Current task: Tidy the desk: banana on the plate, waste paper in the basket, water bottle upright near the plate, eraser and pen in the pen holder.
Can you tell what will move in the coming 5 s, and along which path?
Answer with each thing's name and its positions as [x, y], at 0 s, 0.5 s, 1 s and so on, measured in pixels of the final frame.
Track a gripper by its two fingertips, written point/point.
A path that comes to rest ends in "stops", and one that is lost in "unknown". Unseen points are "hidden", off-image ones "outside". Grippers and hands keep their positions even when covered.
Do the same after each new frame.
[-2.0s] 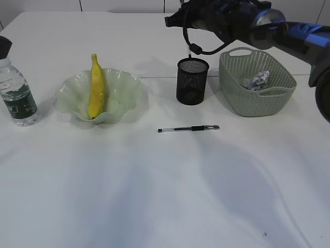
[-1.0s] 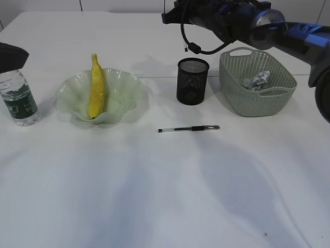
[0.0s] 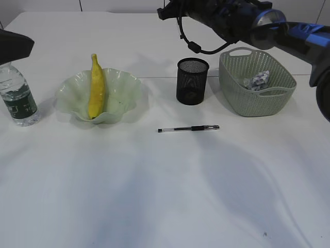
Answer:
black and clear pen: [177, 12] [181, 18] [179, 19] [178, 24] [180, 28] [187, 35] [190, 36] [190, 38] [188, 43] [188, 48] [188, 48]
robot's left gripper: outside/[23, 44] [3, 21]/[34, 43] [15, 23]/[45, 45] [19, 25]/[49, 46] [20, 24]/[50, 45] [20, 24]/[50, 45] [24, 29]/[54, 49] stops
robot's right gripper: outside outside [176, 4]/[178, 4] [176, 7]/[178, 6] [179, 13]/[180, 12] [186, 21]/[187, 21] [190, 22]/[192, 22] [190, 23]/[191, 22] [189, 27]/[190, 26] [189, 34]/[190, 34] [190, 34]/[191, 33]

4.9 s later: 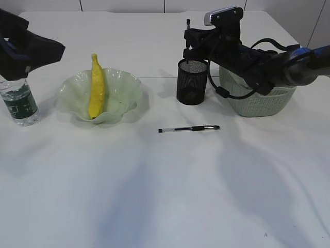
black and clear pen: [188, 49] [189, 46] [191, 47] [194, 63] [197, 78] stops
robot's left gripper: [26, 30]/[55, 49] [26, 31]/[56, 49] [26, 31]/[56, 49] [26, 31]/[56, 49] [26, 31]/[56, 49] [27, 26]/[57, 44] [29, 5]/[60, 22] outside outside stops
robot's right gripper: [189, 34]/[191, 34] [191, 33]/[193, 32] [191, 32]/[195, 31] [192, 31]/[200, 29] [195, 21]/[204, 20] outside outside outside outside outside outside

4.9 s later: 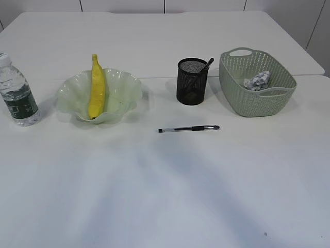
robot's right gripper: outside [258, 38]/[275, 41] [233, 83]/[247, 90] [206, 102]/[215, 111] [202, 122]/[208, 132] [209, 119]/[212, 129] [201, 119]/[204, 129] [204, 124]/[206, 133] [212, 121]/[214, 131] stops

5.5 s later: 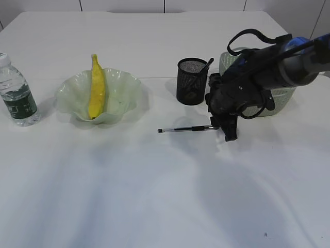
robot's right gripper: [212, 113]/[215, 124] [210, 103]/[212, 114] [214, 111]/[217, 122] [216, 110]/[220, 121] [207, 112]/[211, 122] [207, 117]/[211, 127] [205, 121]/[209, 131] [200, 124]/[204, 134] [202, 123]/[205, 133] [205, 123]/[208, 133] [207, 124]/[211, 134]

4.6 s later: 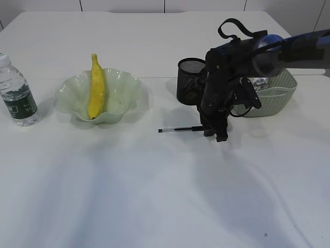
robot's right gripper: [205, 124]/[209, 134] [208, 124]/[211, 133] [205, 126]/[208, 135] [204, 125]/[208, 134] [203, 122]/[206, 132] [200, 122]/[202, 132] [196, 119]/[199, 129] [198, 125]/[201, 135] [197, 127]/[200, 137] [195, 122]/[198, 132] [193, 120]/[197, 130]

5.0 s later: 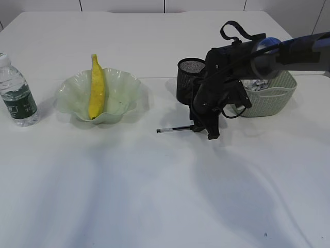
black and clear pen: [187, 128] [187, 128] [189, 130] [194, 134] [194, 137] [194, 135] [194, 135] [193, 135] stops
robot's right gripper: [193, 120]/[197, 130] [195, 124]/[198, 134] [198, 130]/[201, 139] [209, 127]/[214, 136] [206, 132]/[211, 141] [206, 131]/[210, 140] [204, 131]/[207, 138] [203, 133]/[205, 136] stops

